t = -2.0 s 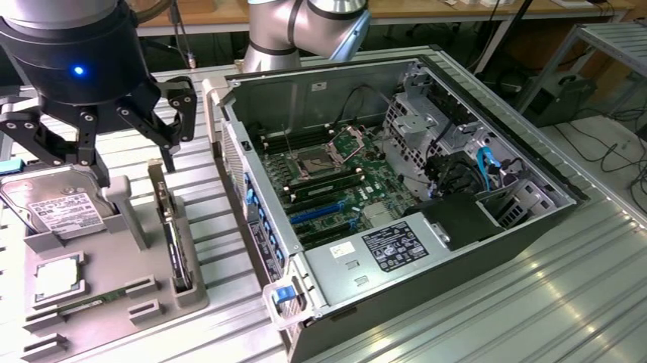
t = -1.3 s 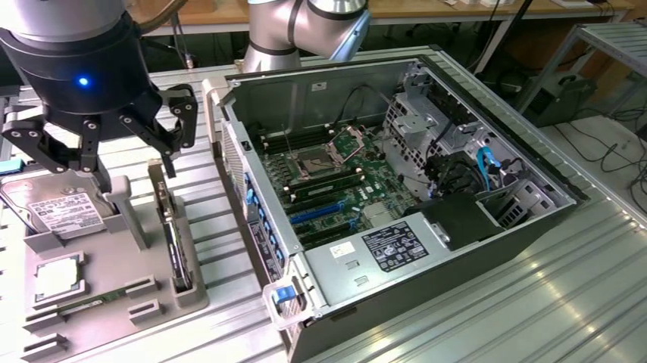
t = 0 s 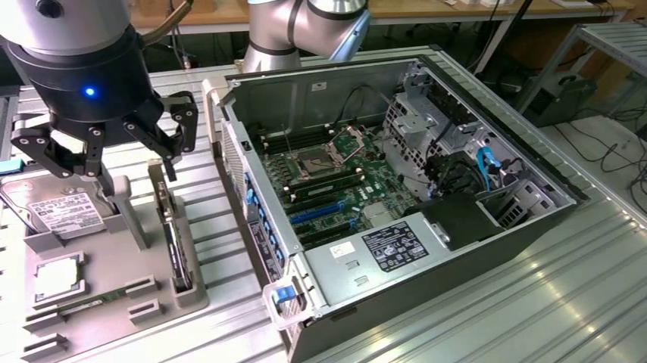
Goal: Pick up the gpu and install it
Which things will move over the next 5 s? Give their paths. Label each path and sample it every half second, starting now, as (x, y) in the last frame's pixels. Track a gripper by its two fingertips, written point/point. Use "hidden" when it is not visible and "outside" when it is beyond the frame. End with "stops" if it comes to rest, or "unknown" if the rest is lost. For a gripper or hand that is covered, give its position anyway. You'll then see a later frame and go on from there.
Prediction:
gripper: (169, 177)/(114, 190) (170, 181)/(116, 194) (171, 182)/(116, 195) (171, 183)/(117, 196) (171, 183)/(117, 196) (172, 187)/(118, 200) (174, 190)/(121, 203) (175, 191)/(122, 204) (176, 194)/(124, 207) (177, 197)/(125, 210) (178, 200)/(127, 213)

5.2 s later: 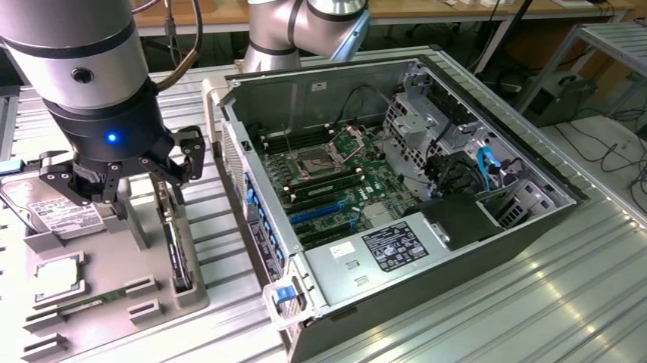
gripper: (178, 201)/(127, 214) (179, 204)/(129, 217) (180, 207)/(130, 220) (182, 217)/(135, 230) (187, 235)/(144, 248) (186, 244)/(156, 253) (186, 241)/(155, 250) (186, 241)/(156, 250) (187, 241)/(156, 250) (187, 241)/(157, 250) (183, 243)/(164, 249)

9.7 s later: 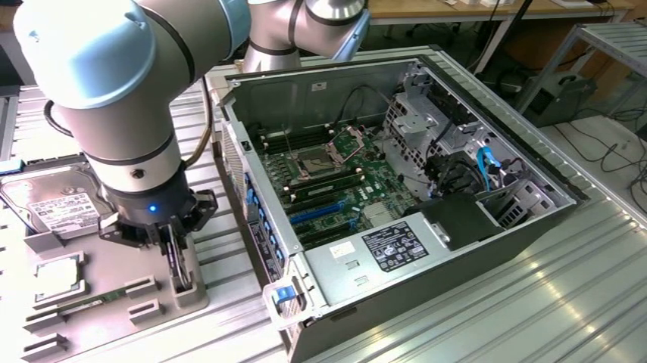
graphics card: (173, 242) (171, 239) (170, 236) (168, 234) (167, 230) (165, 227) (164, 224) (162, 220) (160, 217) (158, 212) (156, 208)
gripper: (181, 246)/(168, 250) (180, 241)/(166, 245) (179, 239)/(165, 242) (178, 236)/(164, 240) (176, 232)/(162, 236) (175, 228)/(161, 232) (174, 225)/(159, 229) (173, 221)/(158, 225) (171, 217)/(156, 221) (170, 213)/(154, 217) (168, 208)/(152, 212)

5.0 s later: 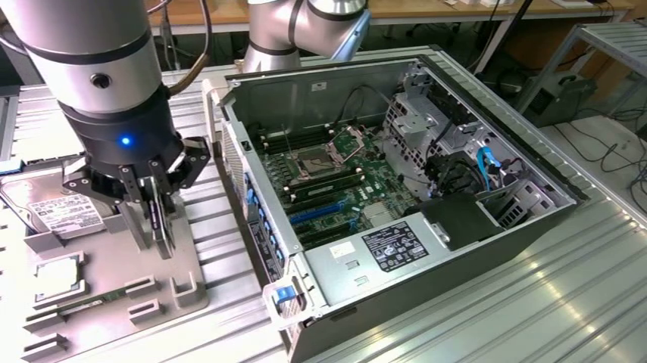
graphics card: (156, 208) (154, 203) (152, 197) (149, 190) (147, 184) (143, 174) (138, 163) (133, 147) (127, 131) (121, 115) (115, 99)
gripper: (168, 208)/(152, 212) (166, 203)/(150, 207) (164, 197)/(148, 201) (162, 189)/(145, 193) (159, 181)/(142, 185) (156, 171)/(137, 175) (152, 160)/(133, 164) (145, 140)/(125, 144) (140, 125)/(119, 129) (136, 113)/(114, 117) (131, 96)/(107, 99)

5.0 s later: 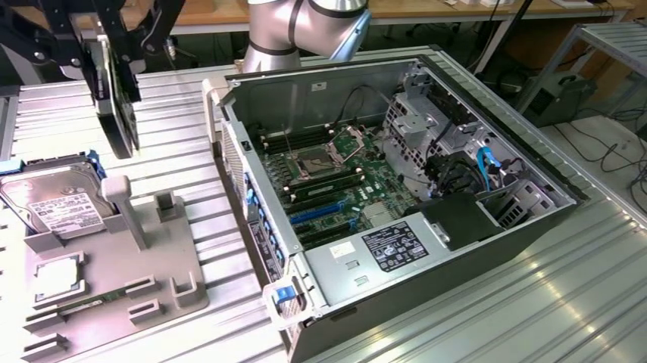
graphics card: (115, 99) (117, 102) (118, 104) (119, 107) (123, 107) (128, 107) (132, 106) (141, 104) (150, 103) (159, 101) (166, 100)
gripper: (131, 96)/(107, 99) (130, 94)/(106, 97) (130, 94)/(107, 98) (134, 105)/(111, 108) (134, 106)/(111, 109) (138, 105)/(115, 109) (148, 104)/(126, 107) (156, 103)/(134, 106) (166, 101)/(144, 105) (171, 101)/(149, 104) (177, 100)/(156, 103)

